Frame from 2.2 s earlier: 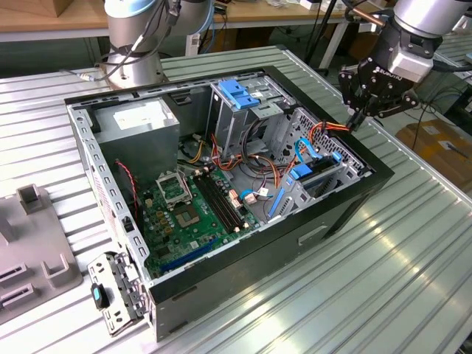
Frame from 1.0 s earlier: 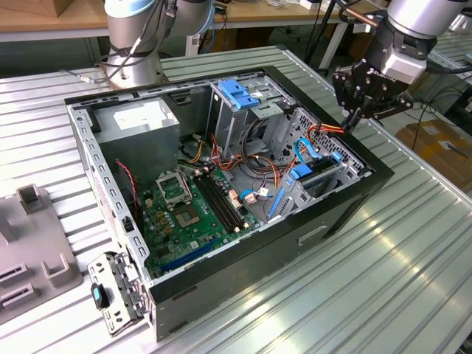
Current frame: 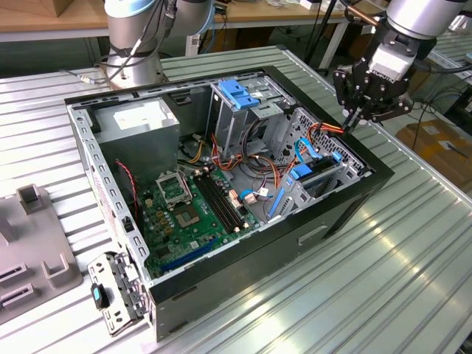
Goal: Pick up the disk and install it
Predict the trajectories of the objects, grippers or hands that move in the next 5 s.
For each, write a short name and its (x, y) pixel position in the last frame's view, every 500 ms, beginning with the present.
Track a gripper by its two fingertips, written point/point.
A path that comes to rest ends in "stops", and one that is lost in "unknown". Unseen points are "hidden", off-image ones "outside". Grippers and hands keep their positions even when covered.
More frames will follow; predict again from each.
black SATA power connector: (344, 131) (344, 131) (344, 132) (344, 132) (343, 133) (342, 134) (342, 134) (341, 134) (339, 136) (332, 139) (329, 145)
gripper: (346, 127)/(349, 128) (346, 127)/(350, 129) (346, 127)/(349, 129) (347, 128)/(350, 130) (348, 129)/(350, 131) (348, 129)/(350, 132) (347, 130)/(350, 132) (346, 130)/(349, 132) (345, 131)/(347, 133) (337, 134)/(340, 137) (333, 140)/(336, 143)

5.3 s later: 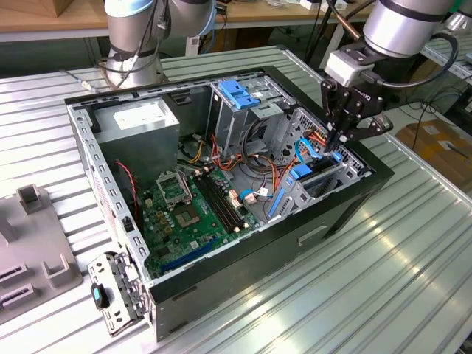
gripper: (332, 142)/(335, 145) (330, 145)/(333, 147) (330, 146)/(332, 148) (329, 146)/(331, 148) (328, 147)/(331, 150) (328, 148)/(330, 151) stops

